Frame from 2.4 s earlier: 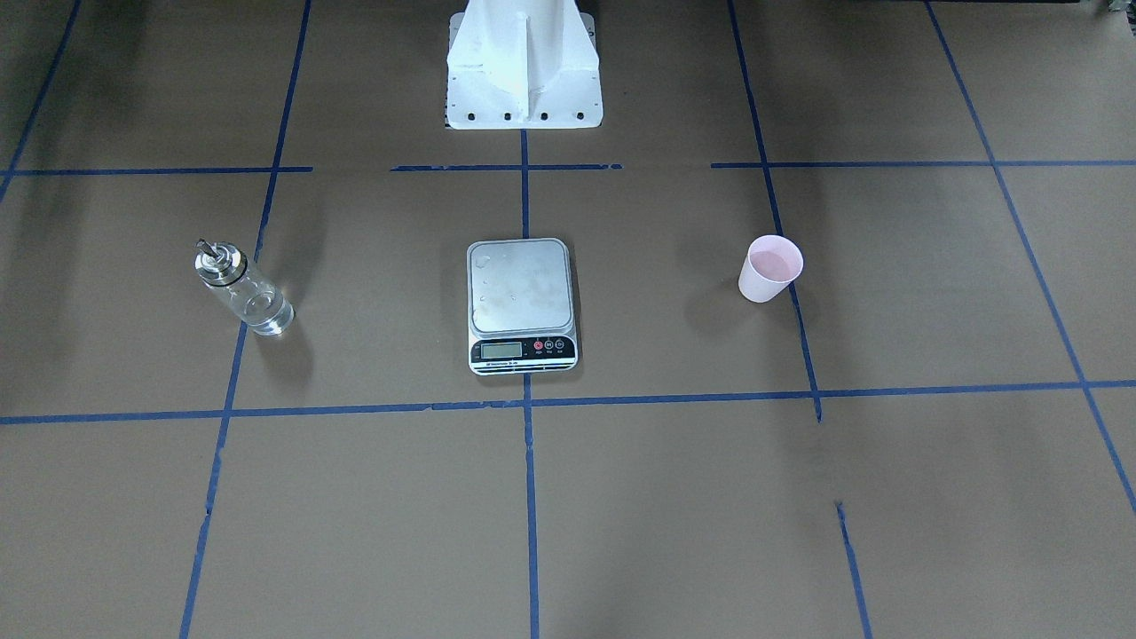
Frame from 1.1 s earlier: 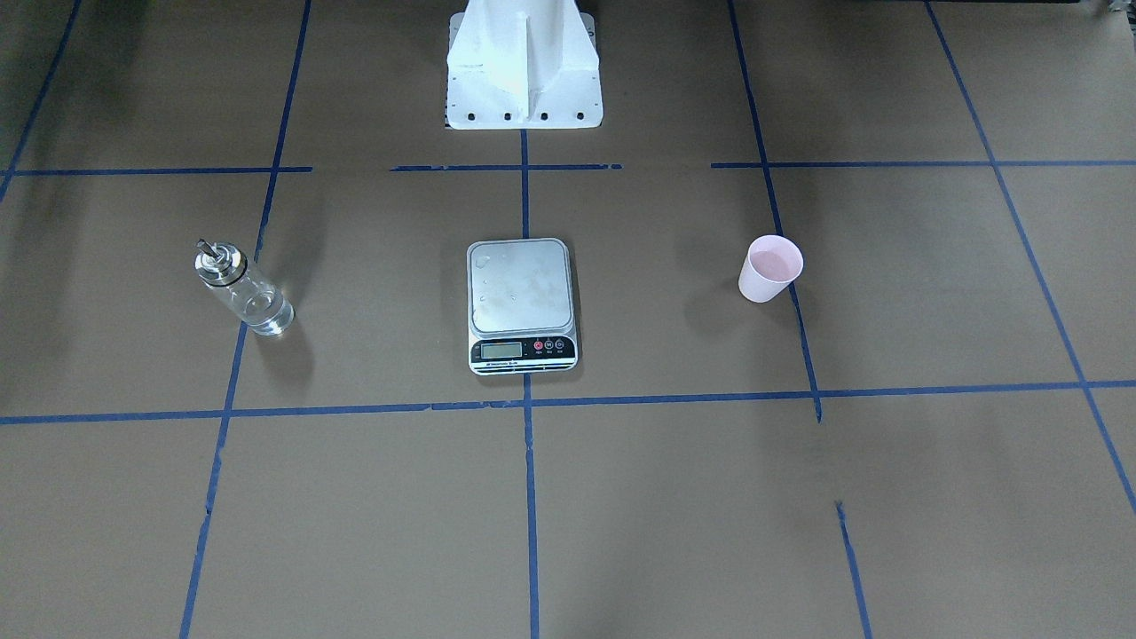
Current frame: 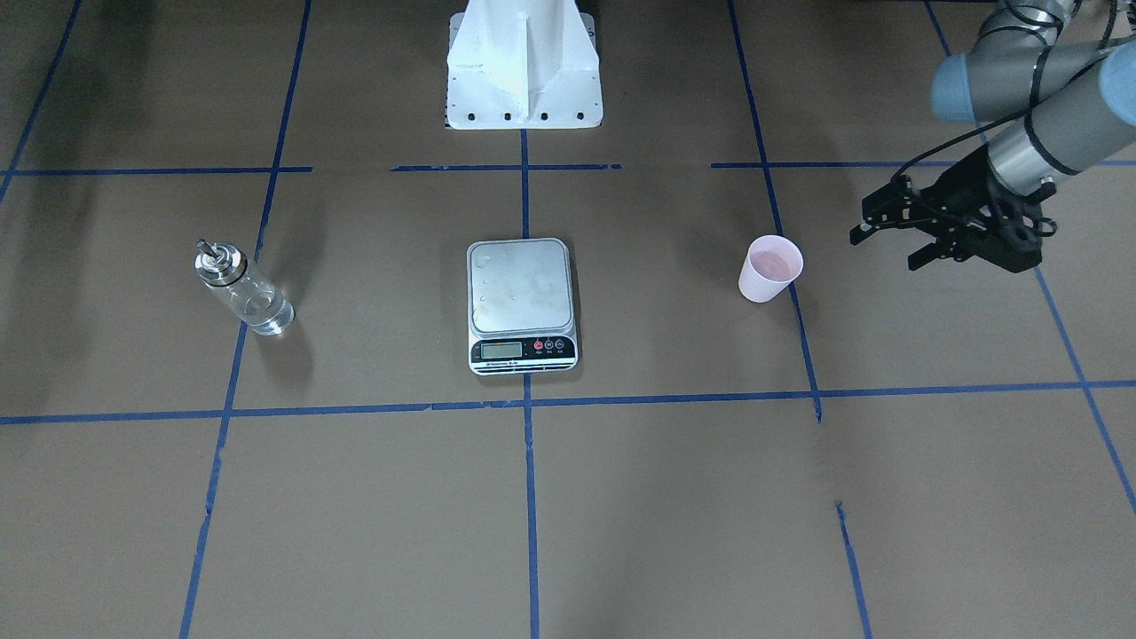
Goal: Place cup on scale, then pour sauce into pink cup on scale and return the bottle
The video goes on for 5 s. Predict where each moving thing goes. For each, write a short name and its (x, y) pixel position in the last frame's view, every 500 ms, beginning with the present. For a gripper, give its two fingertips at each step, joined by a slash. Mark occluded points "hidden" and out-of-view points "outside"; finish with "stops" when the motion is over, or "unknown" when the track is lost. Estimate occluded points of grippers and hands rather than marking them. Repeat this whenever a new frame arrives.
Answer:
pink cup: (769, 268) (769, 268) (769, 268) (769, 268) (706, 267) (636, 265) (584, 266) (541, 268) (515, 270) stops
robot's left gripper: (907, 264)/(854, 240) (849, 271)/(794, 254) (835, 274)/(780, 260) (816, 278)/(765, 266) (777, 276)/(771, 275) (678, 277)/(676, 277) (572, 253)/(570, 253) (545, 257)/(542, 257) (539, 269)/(537, 269) stops

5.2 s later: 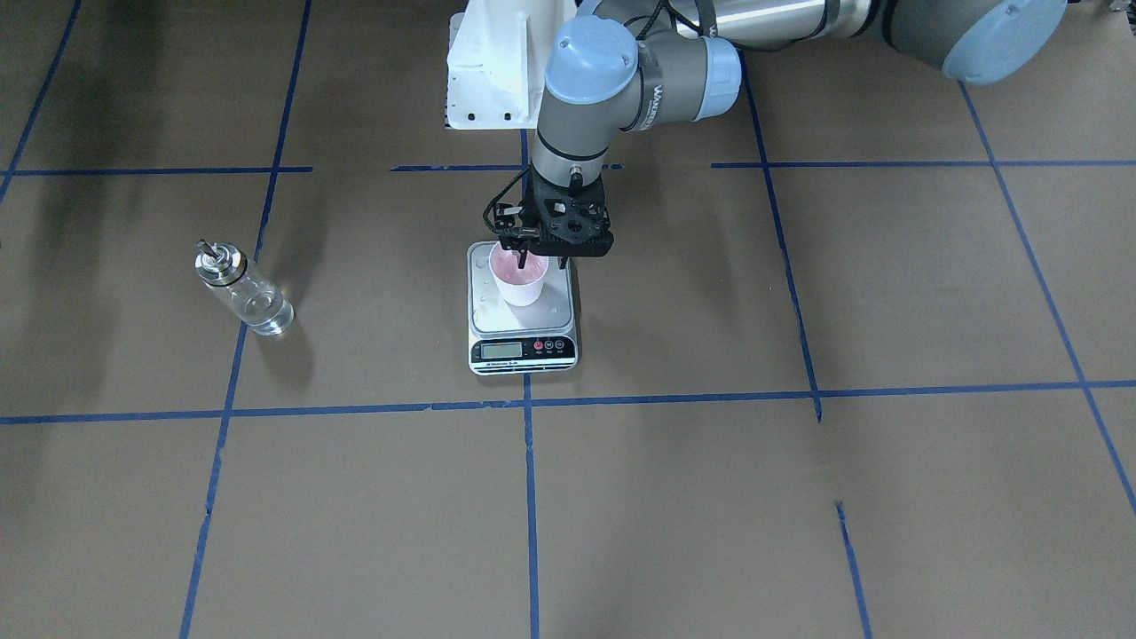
robot's left gripper: (557, 264)/(521, 263) (598, 233)/(560, 229) (626, 238)/(586, 233) (698, 269)/(656, 263) (849, 289)/(802, 281) (935, 294)/(886, 286) (948, 293)/(898, 285) (949, 292)/(897, 284) stops
robot's right gripper: (1, 244)/outside (39, 234)/outside (177, 218)/(124, 246) (273, 218)/(218, 238) (313, 224)/(256, 236) (291, 247)/(230, 253) (280, 267)/(218, 269) (287, 283)/(225, 284) (281, 289)/(218, 289) (295, 297)/(230, 297) (288, 306)/(222, 305)

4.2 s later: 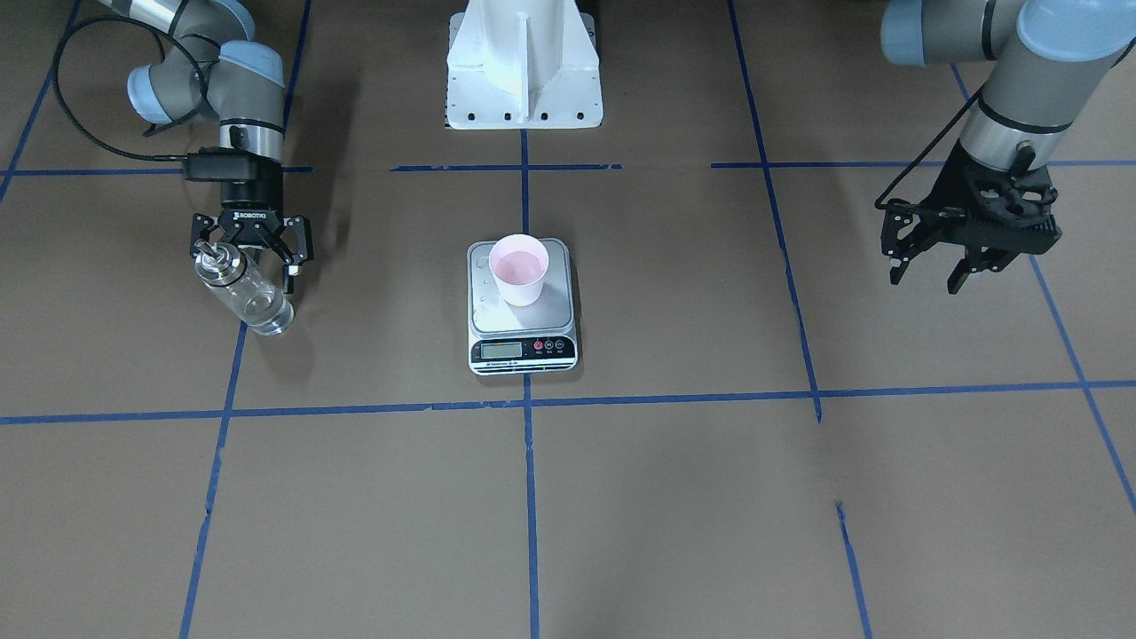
clear glass bottle with metal spout: (245, 289) (245, 289) (245, 289) (245, 289) (251, 276) (257, 260) (273, 241) (326, 231) (360, 229) (384, 232) (391, 239)
robot's left gripper: (948, 288)/(895, 279) (947, 286)/(893, 277) (947, 285)/(893, 276) (946, 282)/(892, 272) (946, 281)/(892, 271) (945, 278)/(890, 268) (944, 276)/(889, 265) (945, 276)/(890, 266) (943, 270)/(889, 259) (951, 265)/(898, 254) (952, 265)/(899, 254)
robot's right gripper: (286, 294)/(222, 294) (295, 300)/(230, 300) (282, 311)/(217, 310) (279, 316)/(217, 315) (276, 318)/(231, 318) (286, 302)/(236, 304) (303, 283)/(248, 281) (354, 270)/(298, 267) (392, 271)/(341, 265) (387, 269)/(350, 260) (394, 265)/(373, 257)

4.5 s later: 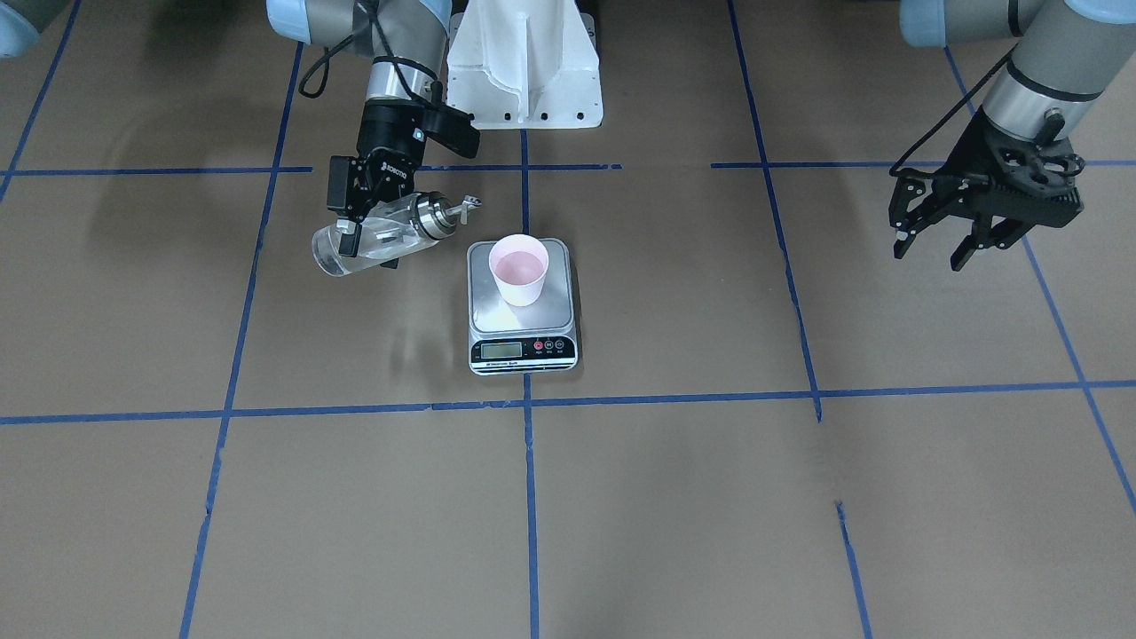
clear glass bottle with metal spout: (385, 233) (391, 239) (397, 246) (402, 253) (400, 253) (397, 252) (391, 243) (384, 233) (379, 228) (373, 223) (365, 222)
robot's right gripper: (387, 269)/(351, 260) (394, 265)/(374, 257) (392, 272)/(379, 265) (383, 282)/(379, 275) (379, 284)/(383, 277) (373, 284)/(382, 277) (364, 275)/(379, 268) (355, 264)/(373, 256) (348, 260)/(367, 251) (344, 257)/(363, 248) (335, 255)/(351, 245)

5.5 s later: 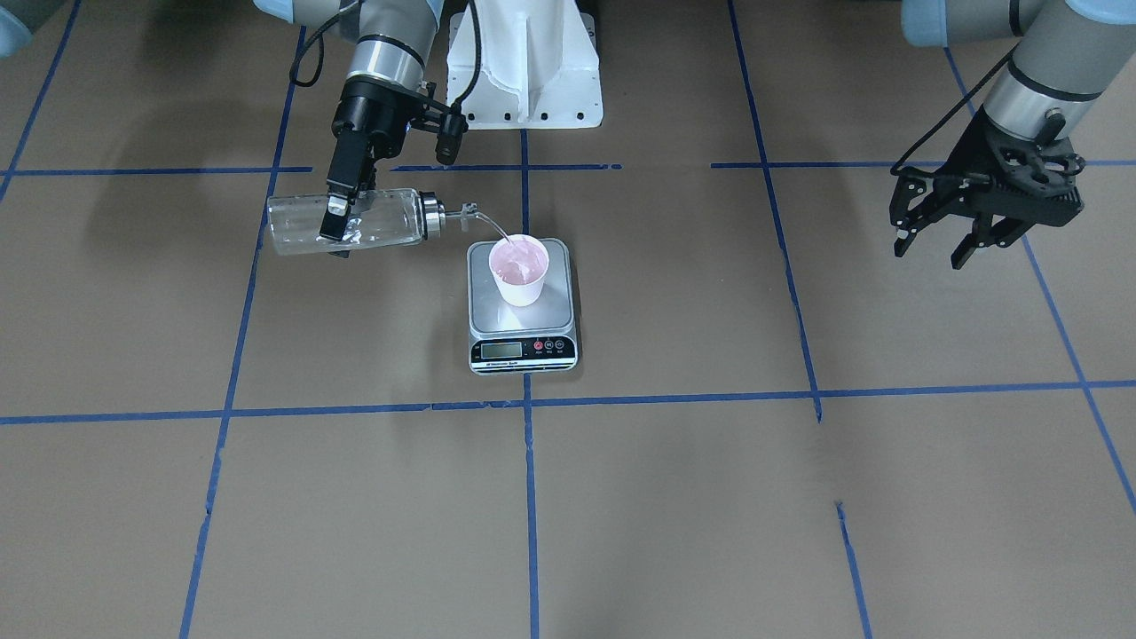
clear glass bottle with metal spout: (357, 220) (360, 221) (364, 223) (343, 228) (297, 240) (260, 256) (225, 272) (225, 277) stops
robot's right gripper: (338, 258)/(332, 244) (373, 258)/(342, 244) (398, 257)/(351, 249) (356, 268)/(305, 262) (323, 280)/(271, 275) (279, 299)/(234, 296) (258, 308)/(213, 305) (255, 314)/(210, 310) (255, 316)/(210, 311) (254, 318)/(209, 314) (262, 312)/(200, 308)

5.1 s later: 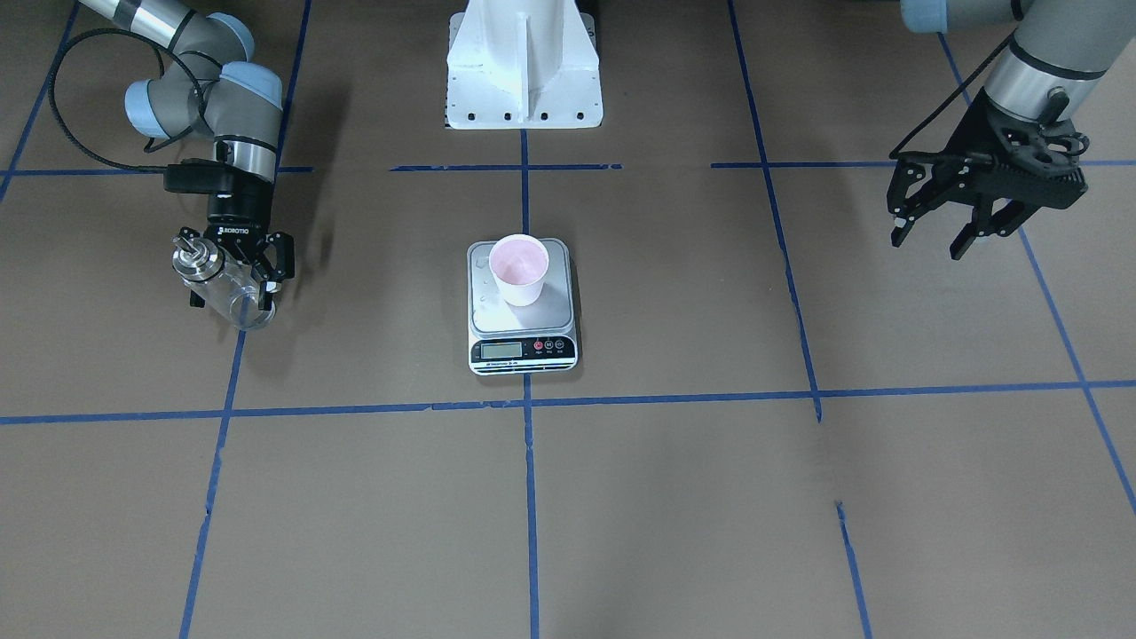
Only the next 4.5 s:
robot's left gripper: (951, 254)/(896, 242) (951, 254)/(896, 242) (952, 252)/(897, 240) (950, 250)/(896, 238) (952, 259)/(899, 248) (980, 273)/(928, 260) outside/(1082, 278) outside outside outside
robot's right gripper: (263, 311)/(202, 307) (276, 293)/(214, 291) (270, 266)/(209, 268) (198, 248)/(138, 254) (148, 253)/(84, 261) (55, 298)/outside outside outside outside outside

